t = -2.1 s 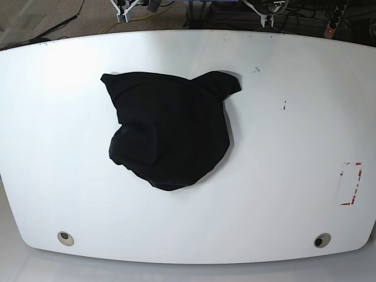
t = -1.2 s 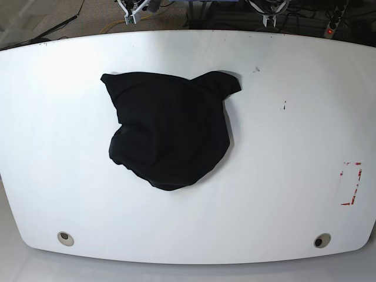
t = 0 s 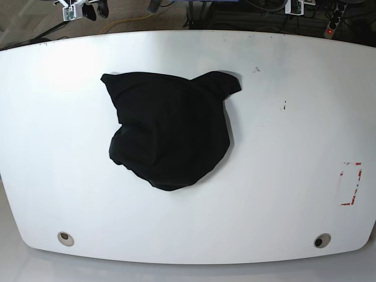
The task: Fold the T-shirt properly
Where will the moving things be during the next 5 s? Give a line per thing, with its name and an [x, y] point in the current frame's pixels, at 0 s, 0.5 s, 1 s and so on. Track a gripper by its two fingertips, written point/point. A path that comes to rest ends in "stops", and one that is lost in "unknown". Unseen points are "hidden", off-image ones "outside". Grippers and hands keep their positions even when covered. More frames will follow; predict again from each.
black T-shirt: [170, 127] [170, 127] [170, 127] [170, 127] [172, 126] [186, 126] [213, 121] [240, 117] [239, 117] [229, 132] [215, 195]
robot's left gripper: [291, 20]/[268, 17] [273, 69]/[242, 62] [259, 109]/[230, 95] [241, 97]/[217, 79] [225, 84]/[223, 83] [274, 97]/[274, 96] [328, 109]/[327, 109] [343, 114]/[342, 114] [342, 113]/[341, 113] [343, 124]/[342, 124] [355, 195]/[354, 195]
robot's right gripper: [103, 20]/[93, 22] [103, 56]/[92, 58] [110, 61]/[93, 64] [118, 67]/[101, 68] [110, 83]/[93, 85] [126, 118]/[109, 122] [124, 132]/[95, 139] [162, 126]/[138, 135] [183, 132]/[170, 137] [160, 150]/[158, 151] [120, 224]/[118, 225]

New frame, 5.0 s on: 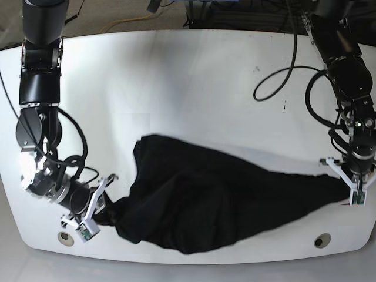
black T-shirt: [215, 195] [206, 186] [198, 168] [194, 124] [192, 123] [191, 123] [191, 122] [191, 122] [192, 124] [202, 129] [204, 129]
robot's left gripper: [355, 195]/[354, 195] outside [347, 158]/[346, 158] [345, 123]/[344, 123] [341, 120]/[340, 120] [336, 119]/[335, 119] [336, 120]/[335, 120] [337, 127]/[337, 127] [333, 156]/[332, 156] [343, 185]/[342, 184] [332, 168]/[331, 168]
robot's right gripper: [120, 224]/[118, 225] [83, 279]/[81, 281] [105, 176]/[103, 177] [111, 113]/[95, 121] [100, 131]/[80, 138] [119, 162]/[100, 166] [137, 155]/[120, 157] [141, 155]/[141, 155] [116, 181]/[116, 182] [95, 200]/[88, 202] [129, 153]/[113, 155]

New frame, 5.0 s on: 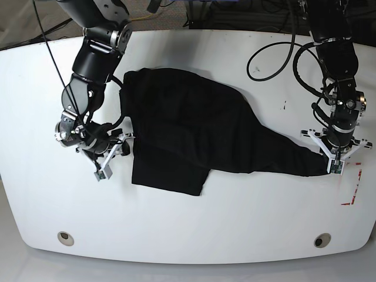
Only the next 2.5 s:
robot's left gripper: [332, 168]/[331, 168] [331, 161]/[330, 161] [331, 162]/[330, 161] [331, 162]/[330, 161] [331, 159]/[330, 158] [330, 157]/[329, 157]
robot's right gripper: [129, 153]/[113, 155] [144, 145]/[125, 148] [156, 145]/[136, 148] [162, 149]/[162, 149] [147, 163]/[147, 163] [138, 171]/[137, 171]

